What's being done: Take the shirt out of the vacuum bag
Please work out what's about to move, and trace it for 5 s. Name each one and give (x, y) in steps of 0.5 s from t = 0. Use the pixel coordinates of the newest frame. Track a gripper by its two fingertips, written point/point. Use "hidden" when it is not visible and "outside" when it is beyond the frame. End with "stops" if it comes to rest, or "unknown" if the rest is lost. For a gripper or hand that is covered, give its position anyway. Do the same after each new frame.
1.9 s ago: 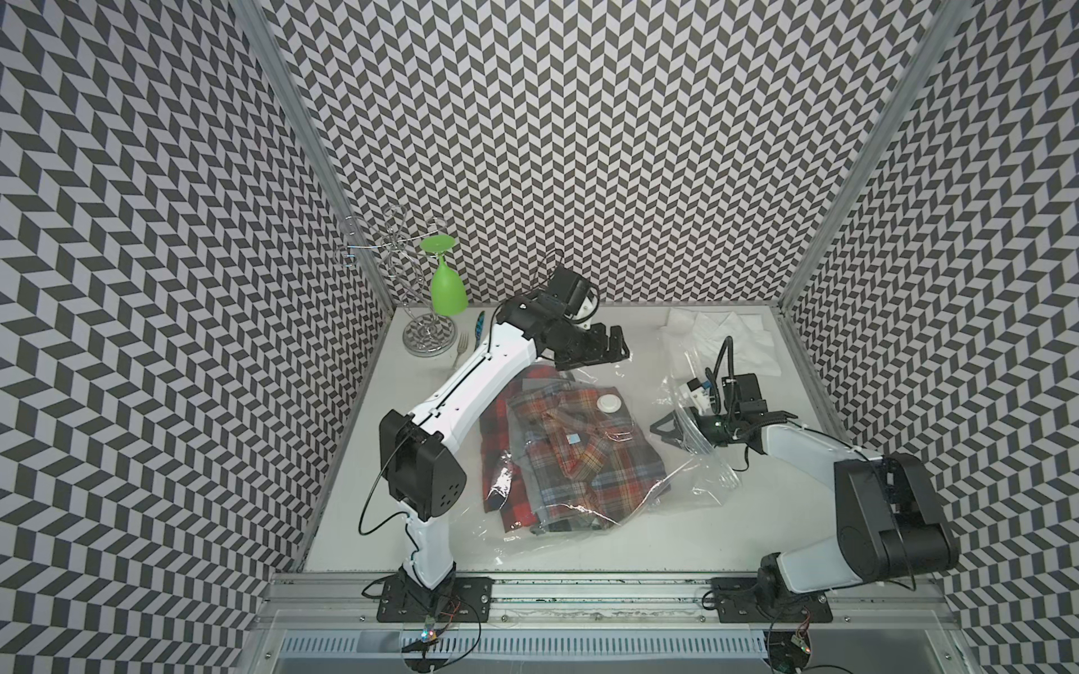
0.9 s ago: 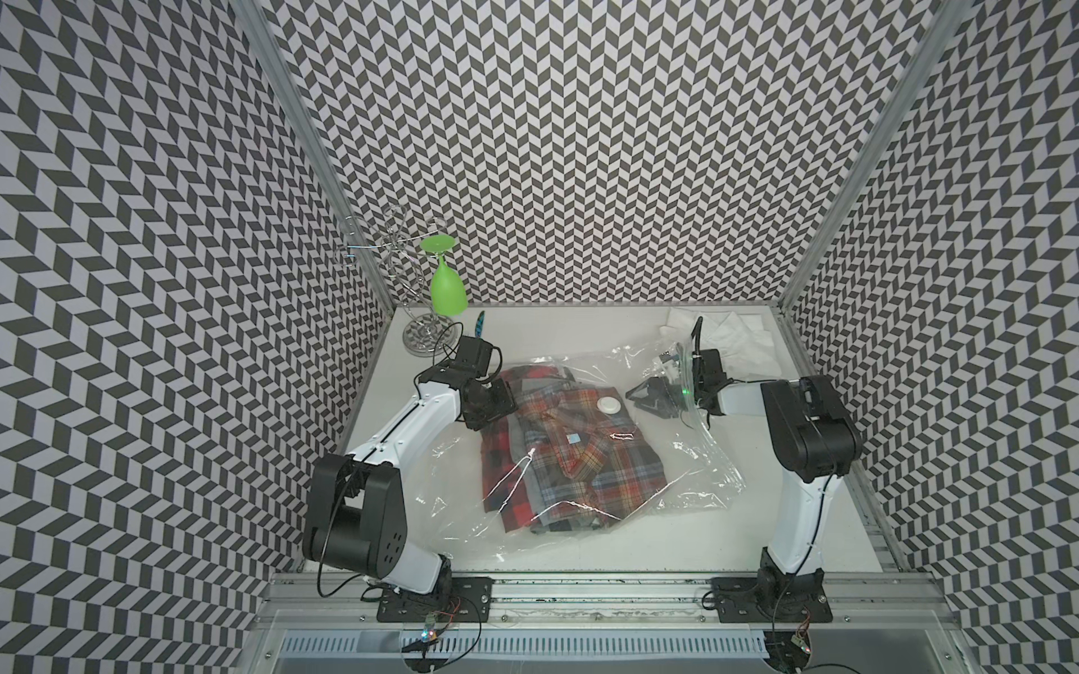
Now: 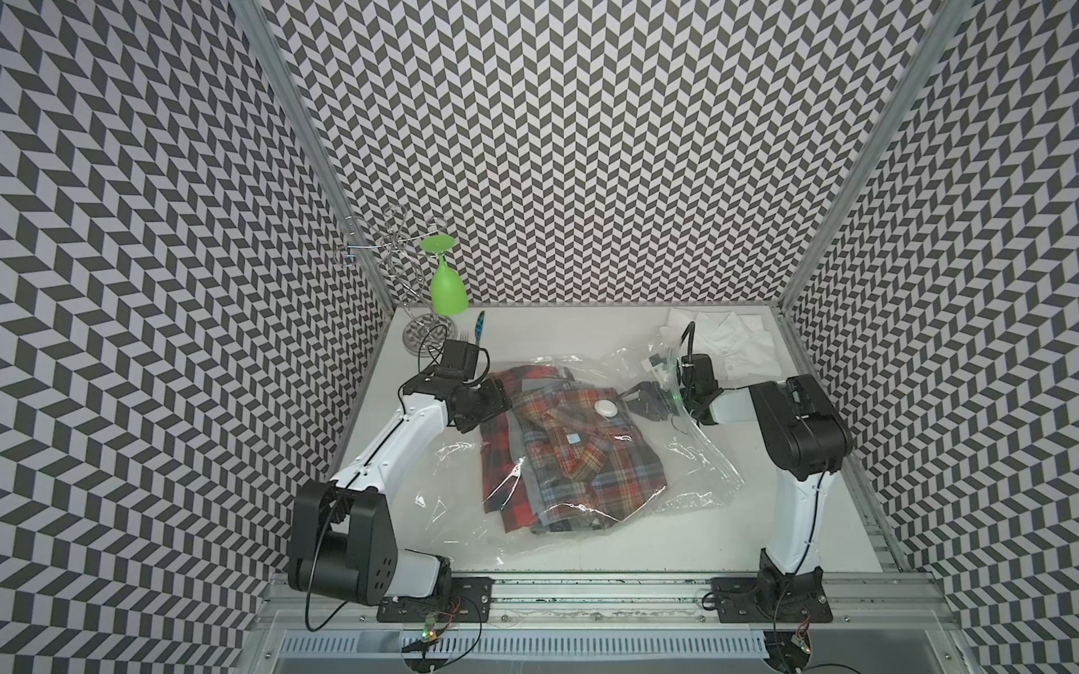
orange plaid shirt: (588, 450) (588, 450) (588, 450) (589, 449) (595, 447) (603, 445) (612, 442) (629, 438) (654, 440) (685, 440) (689, 439)
robot's left gripper: (483, 416)/(510, 400) (484, 442)/(506, 428) (487, 443)/(509, 430) (484, 445)/(512, 429) (485, 448)/(512, 433) (483, 448)/(511, 434) (483, 447)/(511, 433) (482, 446)/(510, 432) (479, 443)/(506, 427) (459, 434)/(485, 417) (442, 438)/(471, 419)
robot's right gripper: (616, 399)/(623, 406) (609, 391)/(617, 396) (612, 401)/(612, 401) (616, 397)/(616, 398) (621, 386)/(621, 387) (638, 383)/(638, 383) (647, 374)/(647, 375) (664, 371)/(664, 372) (697, 381)/(697, 382) (738, 391)/(738, 392) (750, 399)/(750, 400)

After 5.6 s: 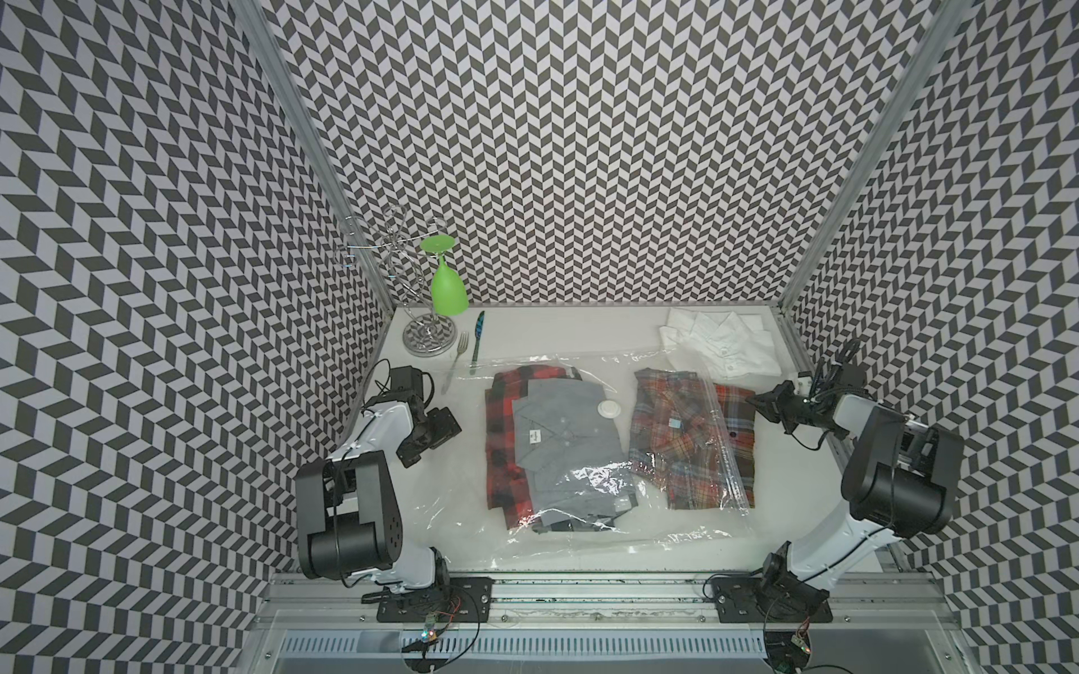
clear vacuum bag: (575, 447) (573, 447) (557, 445) (534, 443) stops
orange plaid shirt: (695, 438) (694, 438) (700, 438) (710, 438) (732, 444) stops
gray shirt: (570, 453) (569, 453) (553, 452) (531, 450) stops
red and black plaid shirt: (541, 443) (540, 443) (525, 442) (504, 440) stops
black and white checked shirt: (560, 452) (559, 452) (543, 450) (521, 448) stops
robot's left gripper: (421, 455)/(453, 432) (446, 446)/(446, 446) (415, 439)/(415, 439) (402, 438)/(402, 438) (396, 433)/(400, 430) (389, 404)/(413, 384) (404, 391)/(436, 366) (416, 380)/(447, 355) (425, 390)/(454, 366) stops
robot's right gripper: (748, 399)/(749, 400) (746, 403)/(747, 403) (746, 403)/(747, 404) (771, 415)/(772, 415) (798, 430)/(802, 441) (801, 401)/(812, 425) (700, 393)/(722, 409) (687, 409)/(712, 421) (685, 404)/(710, 415) (700, 414)/(704, 416) (705, 416)/(706, 417)

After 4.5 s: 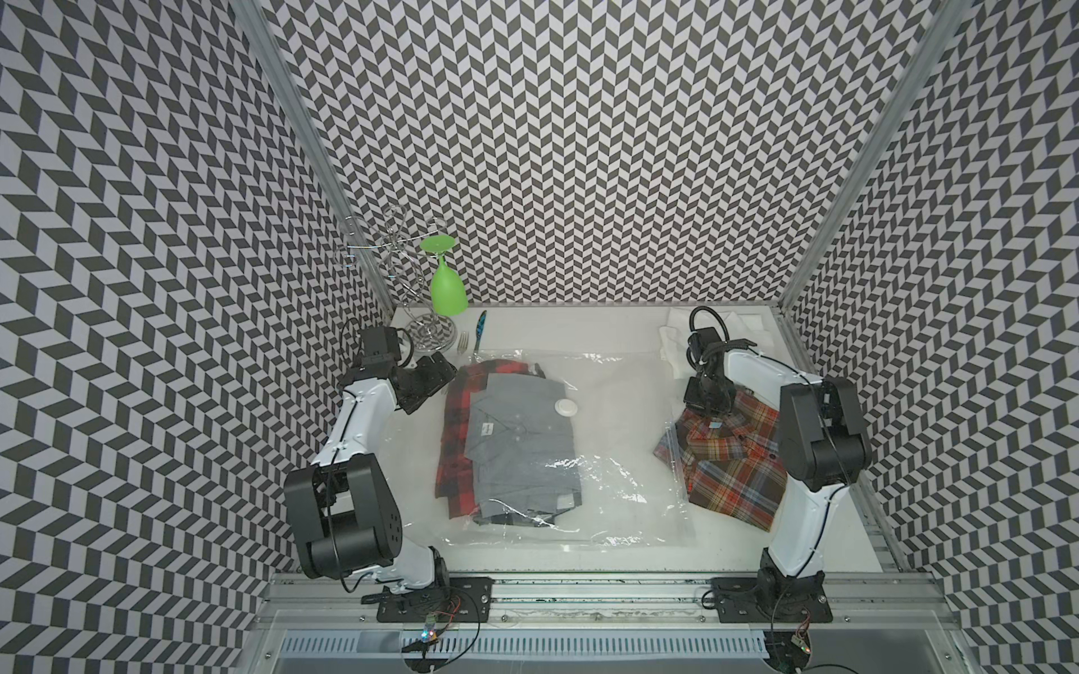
orange plaid shirt: (733, 447) (735, 449) (737, 441) (738, 414) (735, 388) (733, 375) (731, 363) (731, 352) (729, 348) stops
robot's left gripper: (429, 392)/(456, 369) (428, 393)/(455, 370) (428, 392)/(455, 370) (429, 396)/(455, 373) (429, 399)/(456, 377) (430, 403)/(457, 381) (431, 405)/(457, 383) (430, 406)/(457, 384) (431, 407)/(457, 385) (433, 409)/(460, 386) (450, 383)/(482, 362)
robot's right gripper: (700, 414)/(704, 416) (705, 416)/(706, 417) (723, 396)/(724, 397) (744, 371)/(745, 373) (750, 347)/(750, 349) (751, 335)/(751, 337) (754, 322)/(754, 324) (756, 310)/(755, 312) (754, 307)/(753, 309) (754, 275)/(750, 307) (750, 304)/(755, 332)

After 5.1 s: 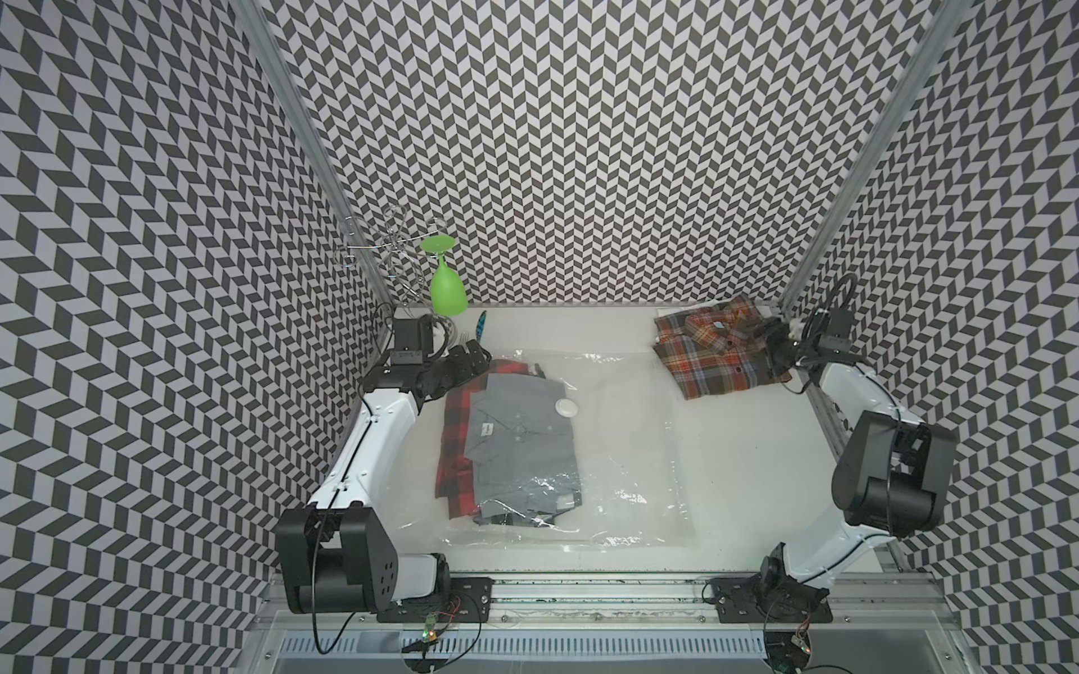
robot's left gripper: (458, 374)/(490, 355) (545, 382)/(581, 374) (600, 392)/(637, 389) (626, 403)/(664, 403) (638, 409)/(677, 412) (649, 419)/(663, 420) (653, 420)/(654, 420) (656, 406)/(657, 406) (659, 401)/(659, 401) (658, 392)/(659, 392) (658, 389)/(659, 389)
robot's right gripper: (740, 327)/(747, 353) (688, 437)/(689, 438) (672, 449)/(672, 449) (669, 442)/(669, 442) (658, 447)/(658, 447) (654, 446)/(655, 446) (652, 446)/(653, 447) (644, 423)/(645, 426) (625, 426)/(626, 429) (606, 433)/(607, 436) (588, 436)/(589, 439)

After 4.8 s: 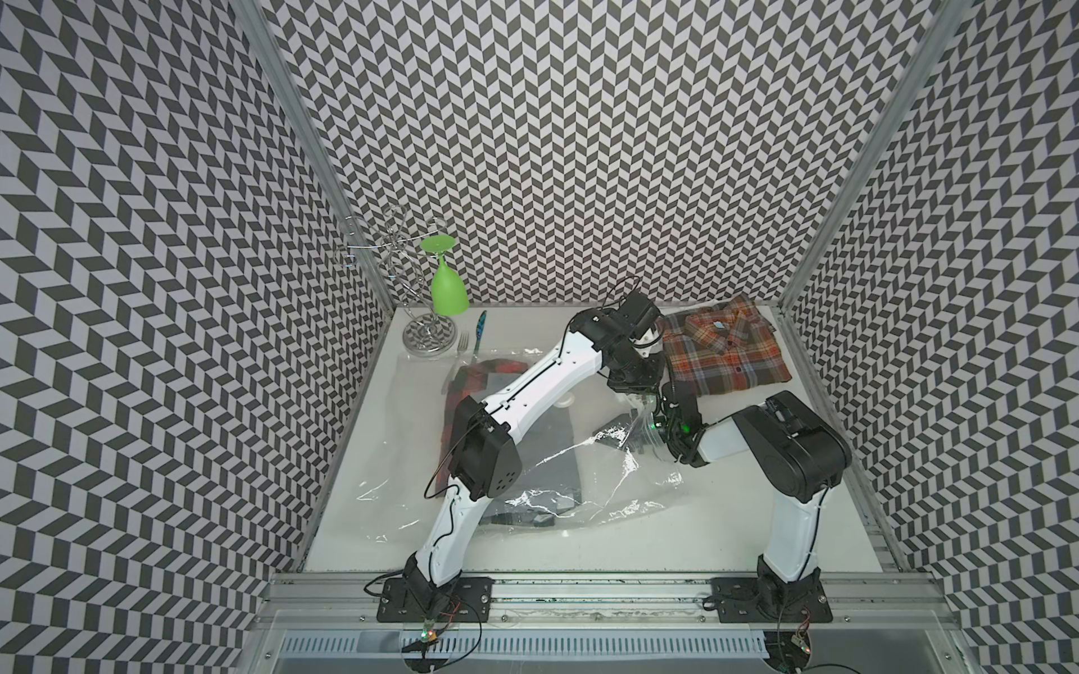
clear vacuum bag: (524, 438) (522, 438) (519, 438) (518, 439) (522, 441) (528, 443) (536, 445) (545, 446) (550, 447) stops
gray shirt: (523, 448) (523, 448) (523, 448) (521, 451) (528, 454) (538, 457) (553, 458) (569, 456) (579, 453) (589, 450) (604, 447)
red and black plaid shirt: (496, 438) (496, 438) (496, 438) (494, 441) (499, 444) (507, 447) (519, 448) (531, 447) (538, 446) stops
black and white checked shirt: (513, 447) (513, 447) (513, 447) (511, 449) (516, 452) (523, 455) (535, 456) (548, 456) (555, 454) stops
robot's left gripper: (659, 391)/(660, 391) (658, 388)/(658, 388) (647, 381)/(648, 381) (644, 385)/(645, 385) (648, 386)/(649, 386) (650, 386)/(650, 386) (640, 392)/(640, 392) (631, 394)/(632, 394) (617, 396)/(618, 396) (609, 405)/(609, 405) (600, 409)/(601, 409)
robot's right gripper: (592, 436)/(594, 438) (576, 434)/(579, 439) (564, 430)/(569, 437) (559, 439)/(560, 440) (565, 445)/(566, 446) (580, 443)/(581, 444) (594, 434)/(594, 435) (613, 427)/(614, 428) (620, 431)/(620, 432) (625, 422)/(626, 423) (647, 423)/(648, 424)

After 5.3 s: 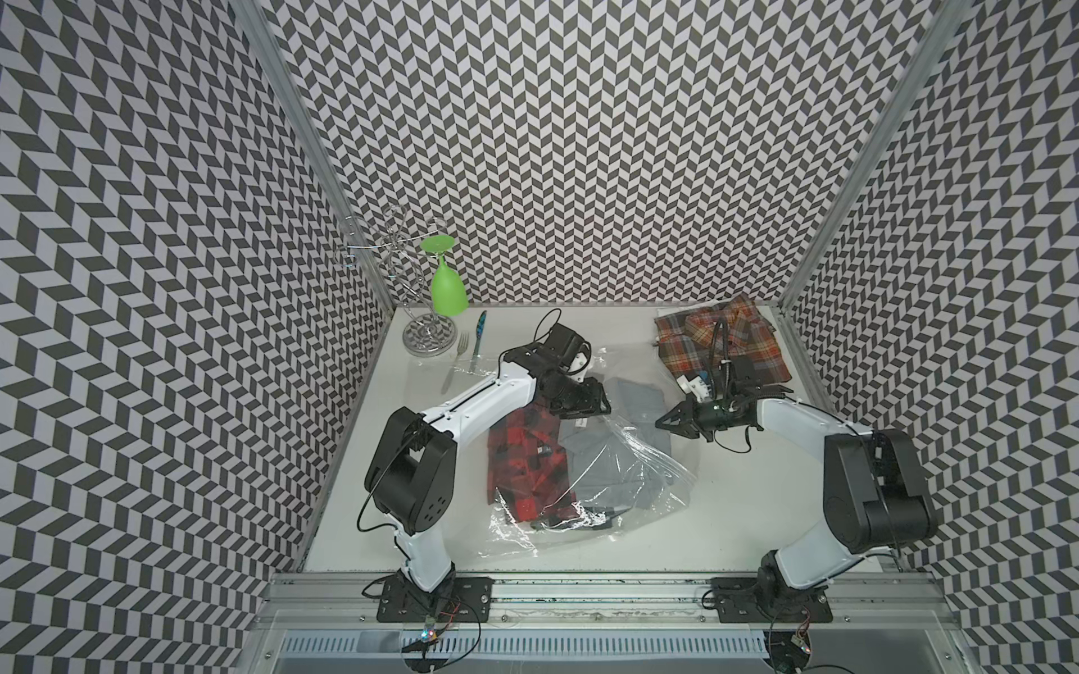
gray shirt: (615, 447) (622, 447) (641, 445) (701, 426) (731, 438) (744, 444) stops
red and black plaid shirt: (543, 443) (543, 443) (543, 443) (545, 440) (537, 436) (533, 435) (533, 435) (532, 434) stops
robot's left gripper: (593, 413)/(612, 411) (562, 397)/(597, 386) (525, 446)/(557, 431) (514, 444)/(542, 426) (507, 439)/(533, 422) (503, 437)/(529, 420) (503, 437)/(529, 420) (503, 438)/(528, 421) (497, 436)/(519, 418) stops
robot's right gripper: (658, 424)/(659, 425) (664, 438)/(665, 439) (683, 439)/(684, 440) (741, 435)/(742, 436) (775, 464)/(776, 466) (788, 441)/(798, 466) (727, 421)/(744, 442) (689, 425)/(713, 440) (690, 425)/(715, 439) (685, 430)/(708, 442) (702, 441)/(703, 441)

